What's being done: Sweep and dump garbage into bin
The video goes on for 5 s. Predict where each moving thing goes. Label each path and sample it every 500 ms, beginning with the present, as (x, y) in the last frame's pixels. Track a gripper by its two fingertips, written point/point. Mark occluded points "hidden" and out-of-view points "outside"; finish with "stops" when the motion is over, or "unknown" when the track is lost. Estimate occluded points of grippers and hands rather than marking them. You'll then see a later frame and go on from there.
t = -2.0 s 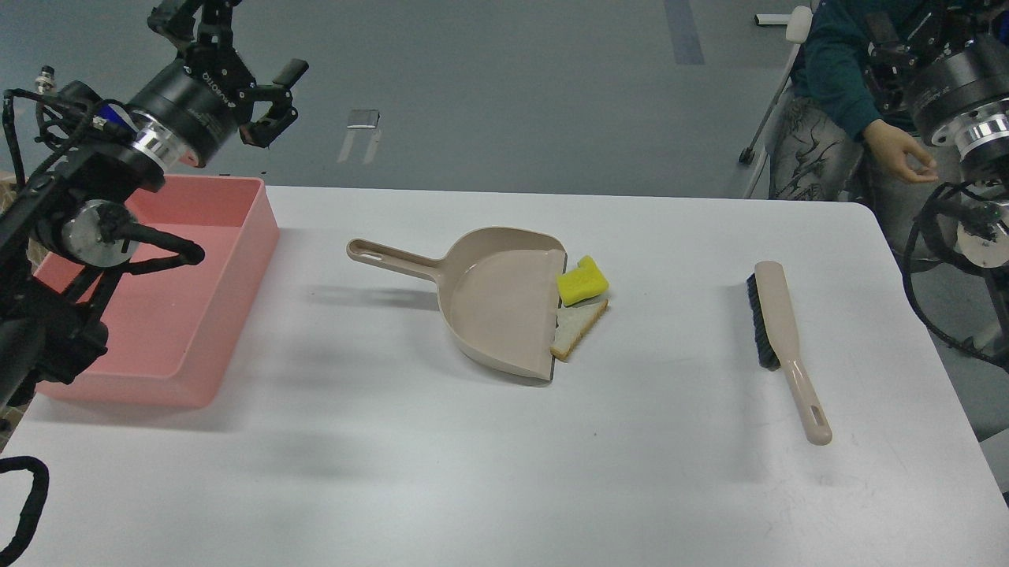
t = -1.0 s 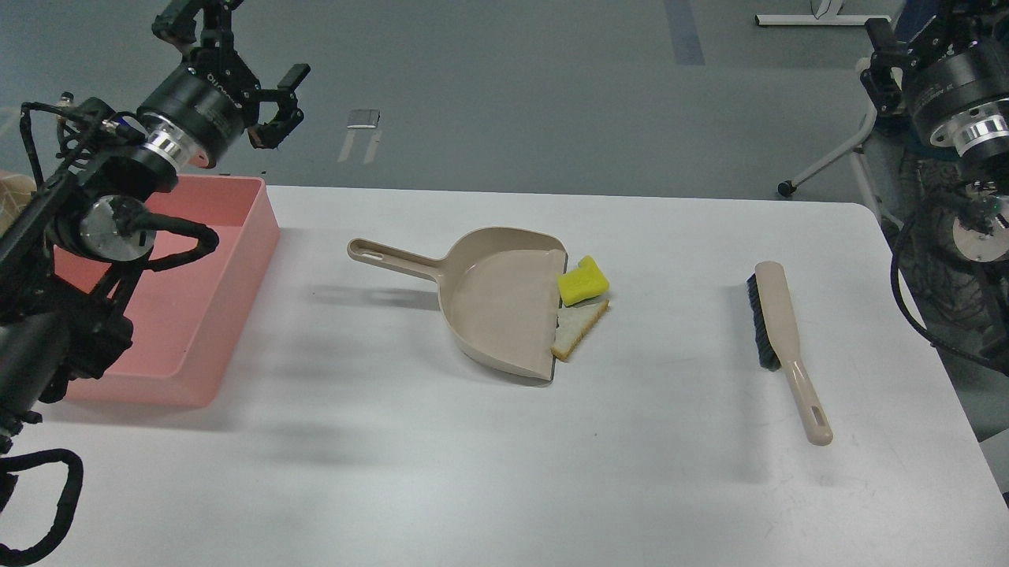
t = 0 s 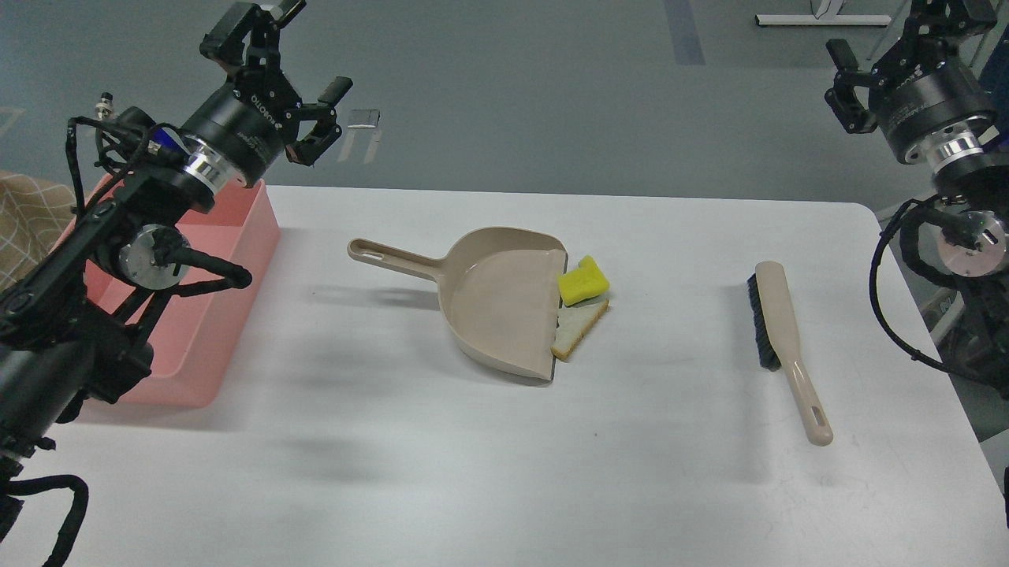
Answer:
robot's left gripper: (301, 3)/(345, 77) (317, 30)/(354, 104) (321, 35)/(354, 107) (321, 32)/(352, 104) (388, 138)/(375, 183) (381, 216)/(358, 251) (382, 241)/(361, 279) (376, 247)/(356, 285) (395, 237)/(375, 275) (406, 235)/(390, 264) (403, 241)/(394, 259)
robot's right gripper: outside/(840, 36) outside/(841, 53) outside/(848, 51) outside/(850, 52) outside/(853, 53) stops

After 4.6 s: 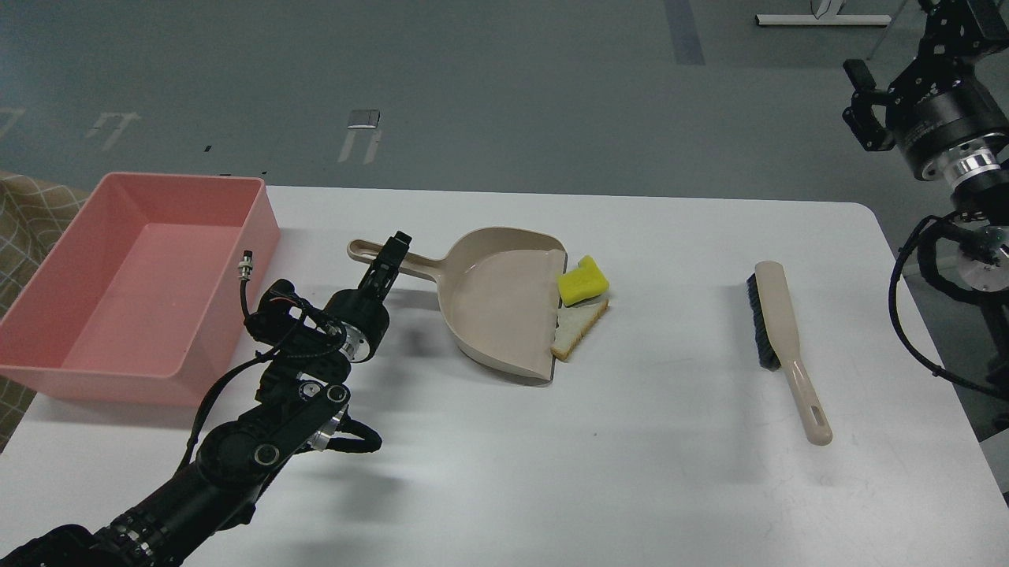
beige hand brush: (784, 342) (784, 342) (784, 342) (784, 342) (784, 342) (784, 342) (784, 342) (784, 342) (783, 342) (780, 340) (755, 332)
robot's left gripper: (406, 236)/(392, 261) (403, 242)/(395, 256) (401, 245)/(396, 253) (403, 241)/(398, 250) (407, 238)/(402, 247) (414, 235)/(409, 244) stops
robot's right gripper: outside/(856, 56) outside/(857, 56) outside/(870, 72) (862, 163)/(867, 219) (847, 312)/(902, 329) (787, 369)/(842, 381) (784, 368)/(829, 378) (786, 382)/(829, 391) (782, 384)/(813, 390) (784, 387)/(802, 391) (781, 370)/(799, 373)

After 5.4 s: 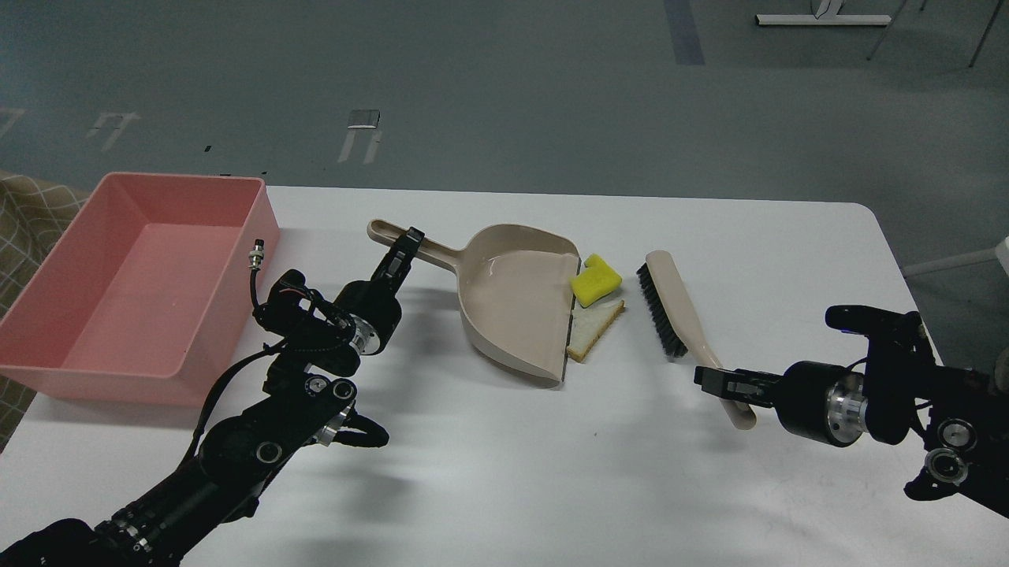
beige dustpan: (503, 293) (501, 293) (500, 293) (484, 278) (379, 200) (274, 121) (140, 158) (53, 174) (47, 196) (77, 143) (107, 91)
beige hand brush: (687, 329) (645, 307) (612, 274) (644, 216) (697, 243) (751, 270) (746, 274) stops
yellow and green sponge: (596, 282) (561, 286) (514, 291) (472, 283) (366, 202) (260, 121) (135, 150) (67, 169) (83, 200) (130, 233) (178, 265)
triangular bread slice: (593, 328) (572, 331) (543, 336) (516, 320) (419, 236) (322, 153) (197, 195) (125, 210) (120, 258) (153, 287) (186, 315)
robot's left gripper: (418, 234)/(413, 242) (413, 237)/(408, 245) (416, 238)/(411, 247) (408, 240)/(406, 249) (326, 175)/(326, 187) (134, 90)/(140, 104) outside outside outside outside outside
robot's right gripper: (704, 374)/(720, 377) (615, 372)/(630, 374) (551, 354)/(566, 355) (662, 254)/(678, 258) (761, 306)/(777, 312) (754, 317)/(770, 323) (746, 319)/(761, 326) (745, 319)/(761, 325) (744, 318)/(759, 325) stops

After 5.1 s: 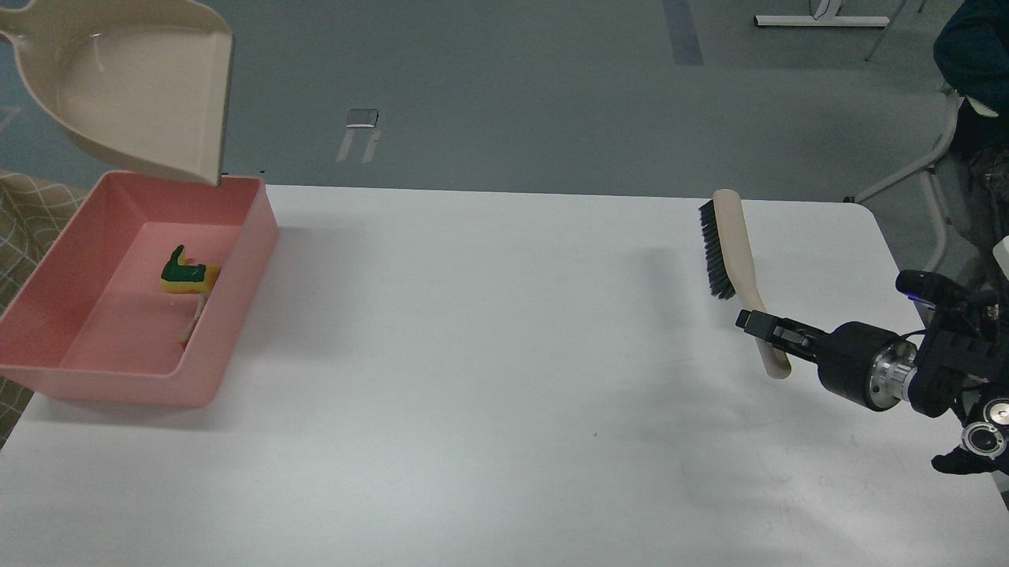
beige dustpan: (114, 79) (356, 145) (443, 221) (464, 270) (464, 286) stops
beige hand brush: (739, 273) (746, 280) (747, 288) (741, 291) (732, 293) (726, 295) (708, 306) (730, 311) (733, 313) (724, 326) (725, 327)
robot's left gripper: outside (228, 76)/(228, 88) (372, 169)/(369, 179) (382, 230)/(378, 239) (374, 238)/(370, 247) (372, 251)/(363, 273) (373, 274)/(356, 313) (371, 272)/(355, 310) (358, 254)/(347, 296) (354, 244)/(344, 286) (320, 195)/(318, 242)
robot's right gripper: (739, 318)/(754, 324) (746, 323)/(762, 330) (747, 332)/(763, 339) (746, 335)/(762, 342) (732, 336)/(747, 343) (730, 337)/(744, 343) (711, 352)/(724, 358) (739, 355)/(753, 360) (740, 358)/(755, 362) (743, 357)/(761, 362) (790, 330)/(823, 340)

